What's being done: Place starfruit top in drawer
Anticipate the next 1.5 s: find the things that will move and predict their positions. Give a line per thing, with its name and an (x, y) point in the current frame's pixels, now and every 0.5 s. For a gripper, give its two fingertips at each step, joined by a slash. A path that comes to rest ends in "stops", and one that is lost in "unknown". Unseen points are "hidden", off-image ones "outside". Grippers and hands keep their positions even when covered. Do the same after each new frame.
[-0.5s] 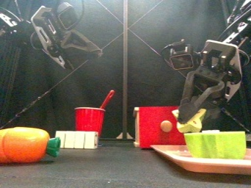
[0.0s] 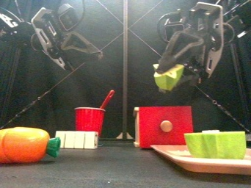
green toy starfruit top: (168, 77) (162, 87) (157, 95) hidden
right gripper: (158, 72)/(162, 90) (153, 83)/(160, 97) (149, 92)/(158, 102) (149, 93)/(157, 104)

